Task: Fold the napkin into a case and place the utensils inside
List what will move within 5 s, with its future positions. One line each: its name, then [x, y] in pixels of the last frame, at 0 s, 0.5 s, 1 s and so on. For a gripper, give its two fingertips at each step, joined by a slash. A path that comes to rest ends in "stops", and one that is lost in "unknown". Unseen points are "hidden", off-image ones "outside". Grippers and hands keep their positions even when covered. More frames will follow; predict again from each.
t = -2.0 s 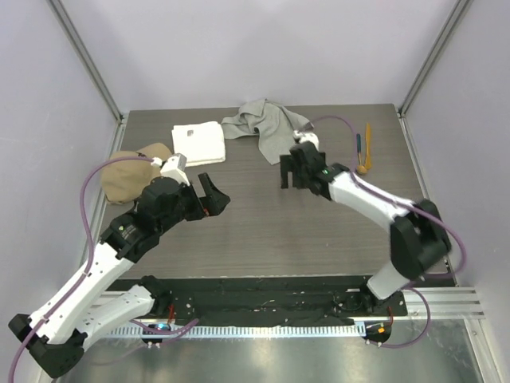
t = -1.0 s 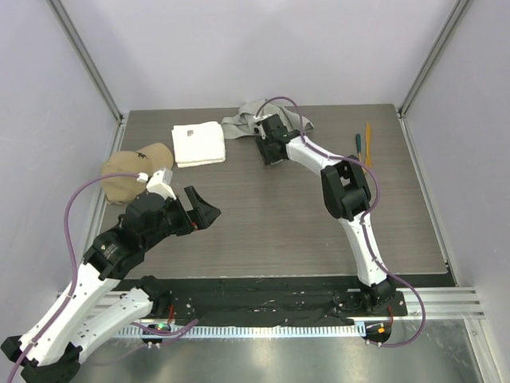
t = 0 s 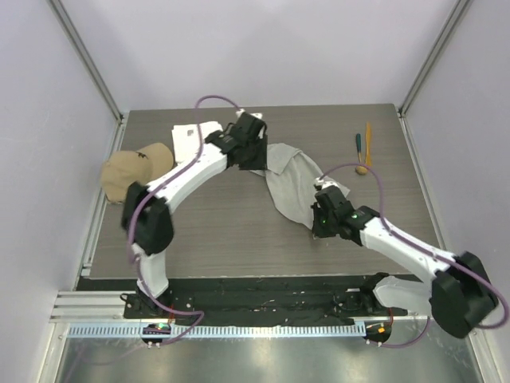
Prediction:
grey cloth napkin: [295, 182] [294, 183] [292, 183] [282, 179] [275, 181] [272, 189] [268, 198] [269, 197] [270, 195] [271, 193] [275, 201]
robot's left gripper: [257, 169]/[268, 169] [277, 168]/[290, 174] [271, 167]/[283, 174] [271, 148]/[272, 148] [251, 129]/[251, 129] [246, 123]/[247, 123] [225, 190]/[230, 189] [215, 210]/[215, 210] [204, 126]/[204, 126] [144, 129]/[144, 129] [214, 117]/[214, 117]
robot's right gripper: [314, 231]/[314, 231] [313, 232]/[313, 232] [313, 232]/[313, 232] [322, 226]/[322, 226] [332, 199]/[332, 199] [352, 155]/[352, 155] [327, 216]/[327, 216] [316, 239]/[316, 239] [352, 156]/[352, 156] [413, 160]/[413, 160] [355, 138]/[355, 138]

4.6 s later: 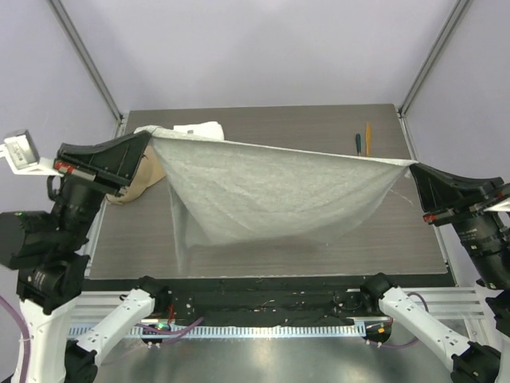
grey cloth napkin: [271, 193] [275, 202] [280, 212] [284, 221] [284, 217] [284, 205] [288, 194] stops
robot's left gripper: [150, 126]/[150, 126] [221, 127]/[221, 127] [230, 157]/[251, 146] [221, 188]/[232, 183] [217, 204]/[232, 199] [212, 207]/[229, 201] [216, 217]/[229, 211] [221, 233]/[229, 228] [228, 240]/[237, 237] [221, 246]/[231, 242] [219, 231]/[235, 226]
robot's right gripper: [413, 158]/[413, 158] [353, 145]/[353, 145] [353, 157]/[359, 157] [342, 161]/[356, 162] [311, 178]/[325, 179] [301, 150]/[315, 149] [312, 157]/[326, 155] [316, 169]/[331, 170] [343, 211]/[351, 215] [356, 236]/[360, 239] [366, 225]/[373, 232]

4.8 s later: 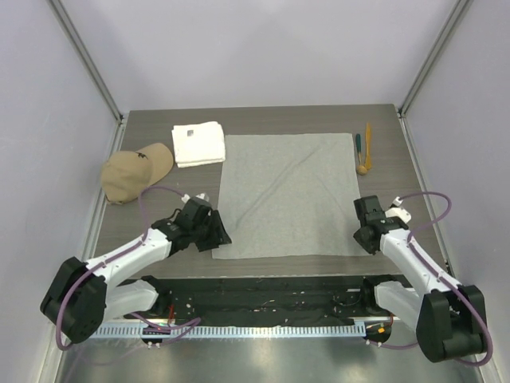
robot's left gripper: [218, 245]/[230, 240] [217, 234]/[229, 230] [208, 252]/[221, 247] [208, 256]/[220, 251] [206, 256]/[221, 250] [208, 256]/[222, 251] [217, 244]/[229, 240] [214, 259]/[223, 256] [221, 255]/[226, 253] [221, 248]/[221, 248] [236, 229]/[236, 229]
robot's right gripper: [363, 241]/[367, 246] [365, 220]/[378, 232] [371, 240]/[380, 250] [364, 232]/[373, 241] [347, 191]/[347, 191] [350, 197]/[350, 197] [353, 202]/[362, 208] [374, 216]/[389, 229] [381, 224]/[394, 237] [385, 236]/[390, 242] [370, 245]/[380, 255]

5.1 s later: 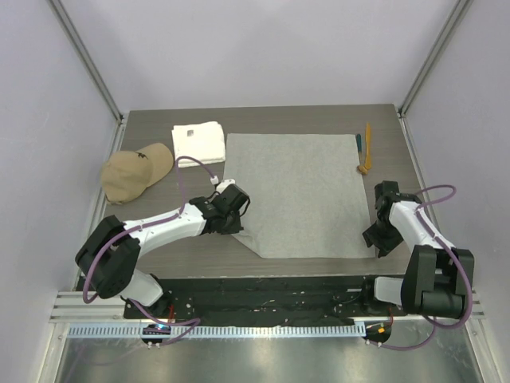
grey cloth napkin: [296, 196] [296, 196] [296, 194] [296, 192] [296, 193] [297, 194] [297, 195] [297, 195] [296, 193] [295, 189] [305, 185]
robot's left gripper: [236, 229]/[236, 229] [233, 226]/[233, 226] [232, 224]/[232, 224] [229, 220]/[229, 220] [231, 219]/[231, 219] [233, 219]/[233, 219] [233, 220]/[233, 220] [233, 220]/[233, 220] [232, 220]/[232, 220] [230, 219]/[230, 219] [230, 192]/[231, 192]
robot's right gripper: [371, 247]/[380, 256] [369, 249]/[374, 255] [373, 249]/[373, 249] [369, 234]/[369, 234] [363, 234]/[367, 239] [363, 236]/[377, 251] [376, 251]/[376, 251] [370, 250]/[375, 255] [369, 246]/[372, 250] [370, 239]/[370, 239] [395, 180]/[395, 180]

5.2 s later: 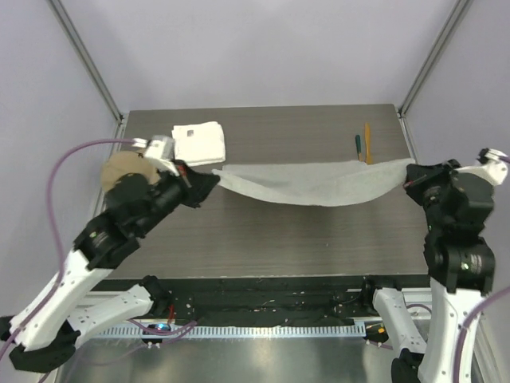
grey cloth napkin: [311, 183] [301, 203] [291, 224] [285, 218] [285, 207] [283, 203] [281, 203] [281, 206] [282, 209] stops
robot's left gripper: [218, 175]/[218, 175] [167, 164]/[167, 164] [207, 150]/[207, 150] [215, 149]/[215, 149] [212, 142]/[212, 142] [209, 131]/[209, 131] [206, 174]/[206, 174] [206, 213]/[206, 213] [207, 217]/[207, 217] [205, 228]/[205, 228] [206, 231]/[206, 231]
robot's right gripper: [412, 166]/[412, 166] [470, 175]/[470, 175] [391, 152]/[391, 152] [358, 153]/[358, 153] [357, 139]/[357, 139] [348, 133]/[348, 133] [356, 167]/[356, 167] [360, 218]/[360, 218] [363, 227]/[363, 227] [362, 234]/[362, 234] [362, 240]/[362, 240]

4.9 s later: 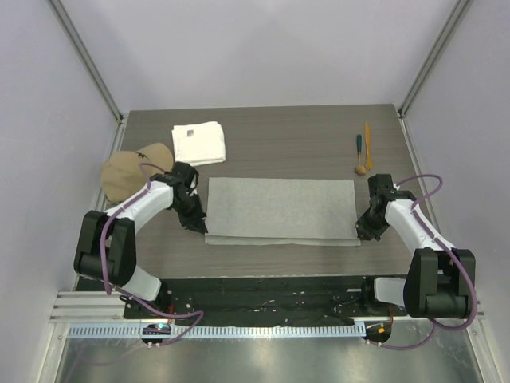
robot's left gripper: [205, 231]/[206, 231] [206, 232]/[206, 232] [206, 233]/[206, 233] [206, 233]/[206, 233] [206, 235]/[206, 235] [205, 239]/[206, 239] [200, 242]/[207, 238] [209, 223]/[214, 221] [211, 233]/[212, 232] [237, 194]/[238, 194] [267, 181]/[267, 181]
robot's right gripper: [362, 238]/[362, 238] [361, 243]/[361, 243] [361, 241]/[361, 241] [361, 239]/[361, 239] [361, 241]/[361, 241] [360, 241]/[360, 241] [361, 241]/[361, 241] [357, 236]/[363, 242] [351, 227]/[356, 230] [321, 192]/[326, 195] [276, 184]/[276, 184]

